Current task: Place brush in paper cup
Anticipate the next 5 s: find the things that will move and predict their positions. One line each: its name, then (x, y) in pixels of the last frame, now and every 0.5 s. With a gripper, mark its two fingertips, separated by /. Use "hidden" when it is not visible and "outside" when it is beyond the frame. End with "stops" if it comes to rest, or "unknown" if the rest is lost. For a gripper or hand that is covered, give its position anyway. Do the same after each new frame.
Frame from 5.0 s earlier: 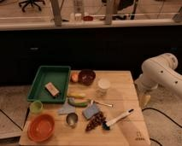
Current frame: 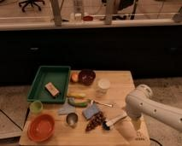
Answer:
white dish brush with dark bristles: (117, 119) (118, 118) (119, 116) (120, 114) (121, 113) (121, 111) (122, 109) (123, 108) (124, 106) (124, 104) (125, 103)
robot's right gripper: (137, 130)/(124, 111) (136, 130)/(122, 112) (134, 131)/(121, 113) (133, 131)/(121, 115) (129, 126)/(125, 121) (130, 122)/(129, 121) (133, 117)/(132, 116) (135, 112)/(134, 111) (135, 108)/(134, 107) (134, 104)/(133, 103) (133, 99)/(132, 98)

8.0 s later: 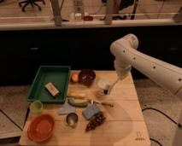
white dish brush with dark bristles: (113, 85) (110, 84) (109, 83) (108, 83) (107, 83) (106, 84) (104, 84) (102, 84) stops
robot's right gripper: (121, 80)/(120, 80) (118, 80)/(117, 79) (117, 79)/(116, 78) (116, 79)/(116, 78) (115, 78)/(115, 78) (113, 79)/(113, 79) (111, 80)/(110, 80) (109, 80)/(109, 79) (109, 80)/(109, 79) (110, 80)/(109, 79) (111, 83)/(106, 78)

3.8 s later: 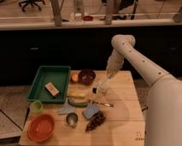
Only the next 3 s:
white dish brush with dark bristles: (102, 83) (102, 82) (102, 82) (102, 83) (103, 86) (105, 89) (106, 93)
white paper cup: (104, 86) (104, 86) (104, 86) (104, 86) (102, 85) (100, 85) (98, 84)
robot's right gripper: (109, 80)/(108, 79) (110, 80)/(109, 79) (110, 81)/(108, 79) (114, 85)/(104, 76) (116, 86)/(103, 74) stops

